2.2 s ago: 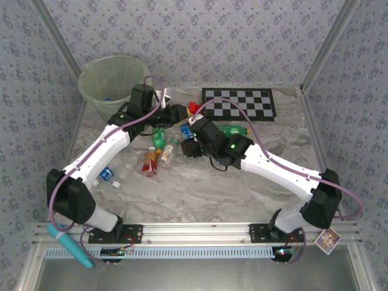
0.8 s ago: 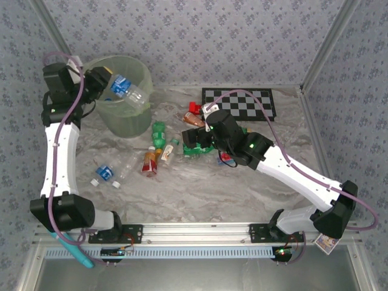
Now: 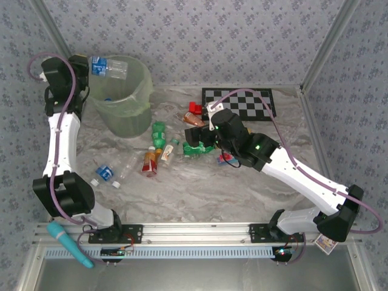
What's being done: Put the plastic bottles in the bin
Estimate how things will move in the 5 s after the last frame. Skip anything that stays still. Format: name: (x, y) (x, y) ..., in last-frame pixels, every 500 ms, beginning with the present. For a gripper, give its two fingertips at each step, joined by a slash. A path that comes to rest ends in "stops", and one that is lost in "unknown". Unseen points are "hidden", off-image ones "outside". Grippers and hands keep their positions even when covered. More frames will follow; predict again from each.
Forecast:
clear bottle with light blue label: (105, 67) (114, 93) (123, 92) hidden hidden hidden hidden hidden hidden (129, 91) hidden
clear bottle with red flower label: (231, 156) (231, 156) (231, 156) (231, 156) (231, 156) (231, 156) hidden hidden (227, 152) (216, 137) (195, 128)
robot's left gripper: (82, 66)/(82, 60) (85, 78)/(86, 58) (85, 78)/(90, 54) (114, 78)/(128, 61) (143, 96)/(161, 85) (139, 106)/(158, 96) (138, 110)/(157, 100) (138, 111)/(157, 100) (138, 113)/(157, 103) (145, 114)/(161, 102) (160, 114)/(169, 104)
robot's right gripper: (190, 129)/(213, 123) (190, 129)/(214, 122) (191, 130)/(215, 124) (214, 132)/(237, 135) (227, 146)/(246, 157) (221, 151)/(238, 163) (222, 156)/(237, 167) (223, 160)/(237, 168) (225, 160)/(236, 165) (219, 151)/(230, 154) (195, 143)/(207, 140)

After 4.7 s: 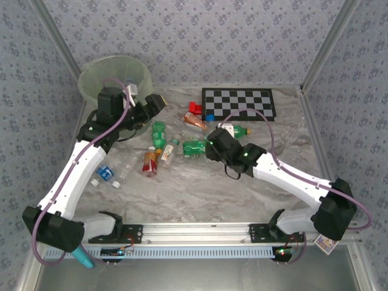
clear bottle with red flower label: (211, 132) (184, 126) (178, 128) (176, 125) (161, 110) (130, 85) (115, 77) (114, 82) hidden hidden hidden
robot's left gripper: (151, 114)/(164, 103) (166, 115)/(174, 107) (175, 117)/(181, 112) (176, 112)/(179, 110) (153, 95)/(156, 91) (107, 75)/(108, 69) (94, 69)/(94, 63) (92, 72)/(92, 54) (90, 75)/(91, 54) (95, 84)/(103, 64) (118, 106)/(131, 90)
robot's right gripper: (211, 147)/(222, 147) (189, 141)/(200, 137) (185, 142)/(196, 138) (180, 143)/(200, 136) (183, 137)/(207, 130) (189, 130)/(214, 123) (199, 125)/(224, 120) (203, 122)/(229, 118) (203, 122)/(229, 118) (204, 124)/(228, 122) (207, 128)/(228, 127)

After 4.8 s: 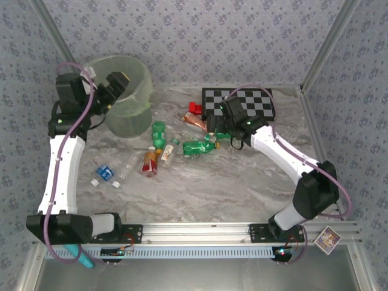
green bottle with yellow cap: (199, 147) (199, 147) (198, 151) (192, 156) (188, 159) (188, 150) (187, 131) (184, 122) (180, 124) (164, 112) (146, 96)
robot's left gripper: (113, 96)/(125, 79) (120, 116)/(133, 101) (117, 121)/(131, 106) (117, 122)/(132, 107) (118, 123)/(133, 109) (122, 129)/(135, 114) (141, 125)/(151, 112) (168, 126)/(177, 116) (176, 116)/(184, 108) (177, 114)/(183, 108) (163, 105)/(169, 98)
robot's right gripper: (212, 123)/(234, 124) (198, 134)/(217, 132) (190, 146)/(208, 142) (189, 163)/(206, 157) (190, 173)/(201, 168) (194, 170)/(199, 167) (193, 150)/(199, 148) (187, 142)/(193, 139) (184, 142)/(190, 139) (180, 144)/(196, 136) (183, 137)/(205, 128)

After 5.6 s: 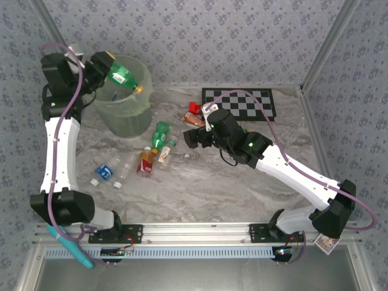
green bottle with yellow cap: (123, 76) (112, 80) (101, 83) (101, 82) (105, 93) hidden hidden hidden hidden hidden hidden
robot's left gripper: (108, 67)/(112, 58) (85, 70)/(87, 59) (85, 76)/(92, 66) (89, 75)/(100, 69) (88, 77)/(108, 69) (86, 77)/(108, 68) (97, 81)/(117, 71) (118, 95)/(137, 87) (111, 102)/(132, 94) (110, 105)/(131, 97) (111, 106)/(132, 98)
robot's right gripper: (189, 132)/(211, 124) (190, 131)/(213, 123) (193, 131)/(215, 123) (191, 132)/(214, 124) (190, 133)/(213, 125) (191, 133)/(213, 125) (204, 129)/(227, 125) (225, 127)/(246, 129) (231, 124)/(250, 127) (228, 126)/(246, 130) (225, 138)/(242, 141)

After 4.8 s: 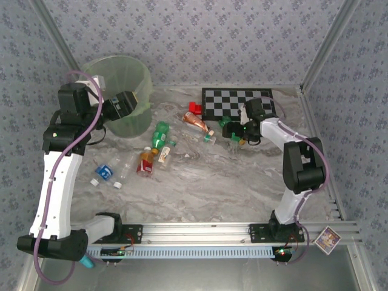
green bottle with yellow cap: (230, 130) (226, 132) (224, 132) (224, 129) (207, 118) (189, 107) (184, 112) (184, 110) (149, 95) (116, 83) (95, 80)
robot's left gripper: (110, 106)/(131, 98) (111, 106)/(132, 98) (110, 107)/(131, 99) (112, 107)/(132, 97) (132, 103)/(145, 92) (164, 102)/(175, 94) (175, 103)/(184, 97) (175, 99)/(183, 95) (145, 87)/(152, 80) (95, 76)/(103, 68) (73, 72)/(86, 66)
robot's right gripper: (226, 134)/(244, 137) (226, 140)/(240, 141) (223, 144)/(231, 144) (226, 143)/(231, 142) (220, 127)/(226, 126) (195, 124)/(201, 121) (191, 128)/(196, 124) (184, 132)/(203, 119) (191, 121)/(214, 109) (194, 115)/(216, 105) (195, 114)/(217, 104)

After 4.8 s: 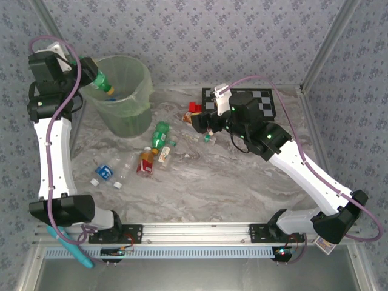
green bottle with yellow cap: (96, 77) (92, 84) (96, 89) (103, 94) (110, 100) stops
unlabelled clear bottle with white cap: (125, 169) (125, 169) (125, 169) (125, 169) (125, 169) (125, 169) (125, 169) (130, 168) (133, 167) (133, 165) (132, 162)
robot's left gripper: (77, 71)/(89, 64) (77, 77)/(90, 72) (80, 79)/(97, 74) (74, 75)/(98, 68) (75, 92)/(97, 80) (86, 140)/(105, 126) (107, 168)/(121, 156) (118, 170)/(133, 160) (127, 170)/(141, 164) (130, 169)/(141, 164) (126, 164)/(137, 160)
robot's right gripper: (194, 114)/(217, 104) (195, 112)/(217, 102) (196, 110)/(219, 100) (195, 110)/(218, 101) (195, 112)/(217, 102) (190, 115)/(211, 105) (187, 116)/(207, 107) (187, 116)/(207, 107) (187, 116)/(207, 107) (187, 117)/(207, 107) (180, 126)/(198, 115)

